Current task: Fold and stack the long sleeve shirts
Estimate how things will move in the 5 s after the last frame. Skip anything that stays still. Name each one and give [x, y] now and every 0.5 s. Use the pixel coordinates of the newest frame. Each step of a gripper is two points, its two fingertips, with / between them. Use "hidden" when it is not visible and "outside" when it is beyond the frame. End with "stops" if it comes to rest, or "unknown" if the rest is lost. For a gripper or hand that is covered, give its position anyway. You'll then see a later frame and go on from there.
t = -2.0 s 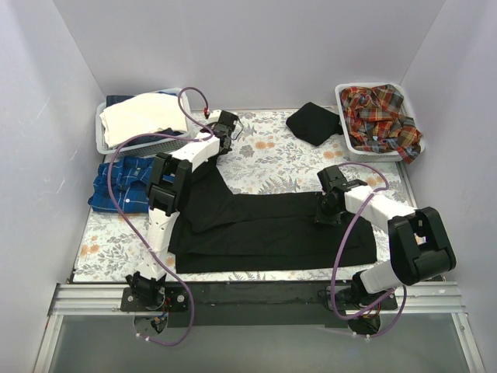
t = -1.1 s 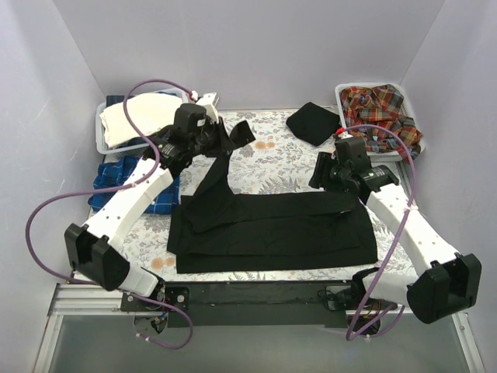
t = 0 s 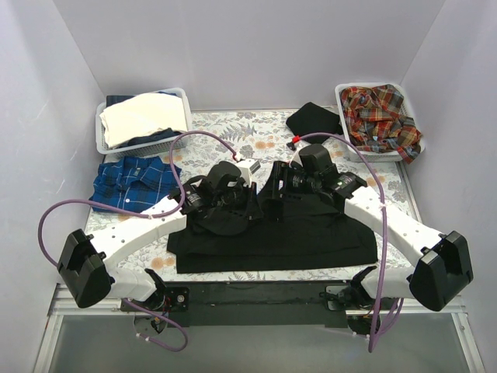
robot's left gripper: [262, 214]/[263, 214] [264, 222]/[265, 222] [254, 226]/[268, 231] [224, 211]/[248, 217] [208, 205]/[233, 205] [201, 202]/[225, 199] [201, 207]/[224, 203] [205, 214]/[227, 209] [206, 214]/[228, 209] [212, 214]/[232, 210] [225, 216]/[244, 218]
robot's right gripper: [258, 195]/[272, 197] [267, 214]/[283, 217] [291, 237]/[291, 237] [290, 240]/[305, 238] [281, 253]/[296, 252] [289, 248]/[289, 248] [312, 261]/[312, 261] [324, 274]/[324, 274] [325, 280]/[325, 280] [321, 263]/[321, 263] [317, 268]/[317, 268]

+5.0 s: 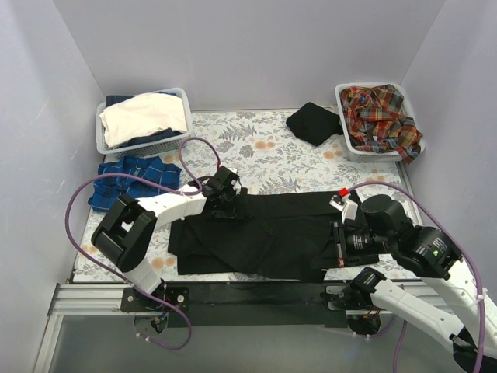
robot's left gripper: [222, 216]/[242, 217] [192, 202]/[216, 196] [185, 214]/[208, 207] [189, 212]/[212, 205] [202, 214]/[223, 210] [206, 216]/[226, 214] [206, 221]/[226, 217] [200, 231]/[220, 223] stops
robot's right gripper: [310, 263]/[310, 263] [308, 210]/[308, 210] [315, 186]/[315, 186] [309, 199]/[309, 199] [315, 211]/[322, 215] [303, 181]/[319, 184] [295, 222]/[311, 218] [302, 233]/[315, 229] [320, 208]/[325, 206] [317, 167]/[334, 165] [320, 195]/[332, 198]

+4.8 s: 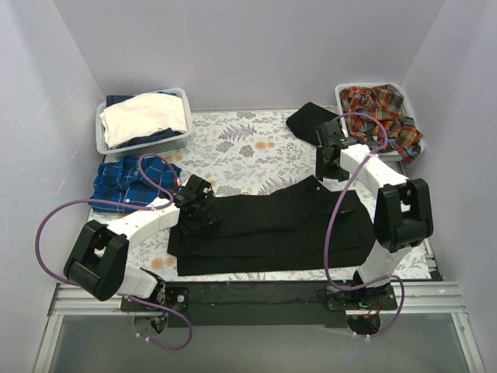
robot's right gripper: [323, 180]/[339, 180] [316, 195]/[327, 198] [317, 196]/[330, 200] [323, 194]/[324, 195] [333, 188]/[333, 188] [342, 215]/[342, 215] [340, 221]/[349, 225] [330, 213]/[341, 217] [316, 215]/[327, 220] [321, 218]/[322, 218] [324, 202]/[324, 202]

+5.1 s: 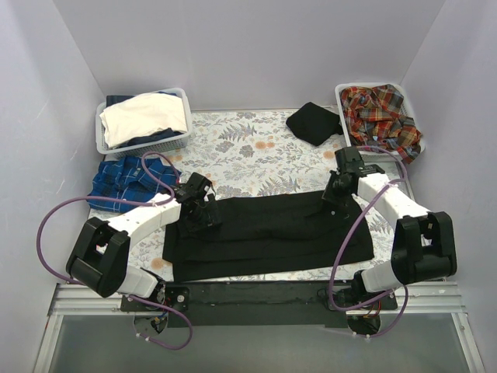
black long sleeve shirt: [268, 235] [268, 234] [268, 235] [268, 235] [276, 231] [287, 227] [295, 220] [306, 209] [289, 191] [286, 191] [270, 190]
robot's left gripper: [197, 235]/[218, 227] [199, 232]/[220, 224] [198, 207]/[220, 198] [202, 225]/[222, 215] [205, 220]/[225, 210] [213, 221]/[232, 212] [215, 226]/[234, 217] [228, 178]/[247, 170] [232, 141]/[251, 133] [216, 125]/[237, 118] [194, 166]/[218, 158]
robot's right gripper: [324, 204]/[324, 204] [324, 195]/[324, 195] [319, 189]/[329, 192] [302, 209]/[311, 210] [316, 207]/[324, 209] [330, 205]/[337, 208] [334, 197]/[342, 201] [338, 183]/[346, 186] [321, 227]/[330, 227] [309, 249]/[318, 248] [244, 235]/[252, 232]

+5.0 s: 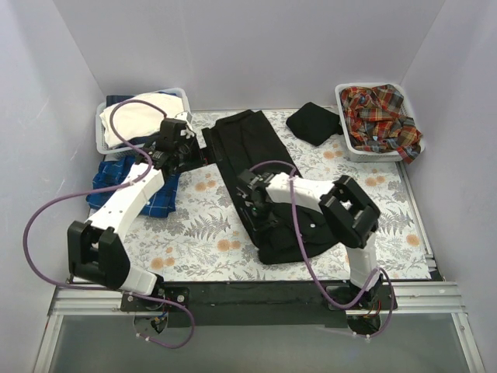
black long sleeve shirt: [269, 190] [257, 183] [256, 183] [256, 183] [256, 183] [257, 184] [258, 186] [258, 190] [257, 199] [256, 187] [253, 174]
robot's left gripper: [197, 164]/[220, 157] [189, 193]/[212, 184] [200, 236]/[218, 221] [213, 239]/[225, 221] [225, 237]/[236, 222] [235, 235]/[244, 225] [235, 234]/[235, 234] [229, 240]/[229, 240] [225, 242]/[225, 242] [224, 214]/[224, 214] [221, 188]/[222, 187]
robot's right gripper: [255, 242]/[263, 239] [249, 205]/[258, 202] [302, 214]/[320, 217] [298, 213]/[312, 218] [292, 214]/[301, 218] [295, 223]/[296, 223] [296, 224]/[297, 225] [296, 238]/[297, 238] [295, 239]/[296, 239] [291, 207]/[291, 207] [285, 191]/[286, 192]

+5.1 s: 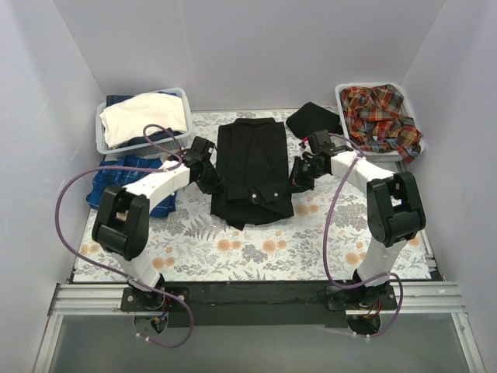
robot's left gripper: [221, 190]/[222, 189] [209, 189]/[223, 180] [212, 215]/[227, 205] [224, 212]/[229, 209] [229, 198]/[229, 198] [231, 162]/[234, 160] [214, 159]/[230, 149] [204, 174]/[221, 163] [196, 185]/[213, 174] [195, 193]/[212, 182] [194, 194]/[211, 183]
robot's right gripper: [284, 192]/[285, 192] [285, 182]/[297, 187] [290, 212]/[303, 217] [290, 208]/[294, 210] [290, 198]/[290, 198] [282, 161]/[285, 162] [286, 155]/[296, 159] [259, 192]/[263, 192] [250, 196]/[250, 196] [243, 189]/[243, 189] [250, 169]/[250, 169]

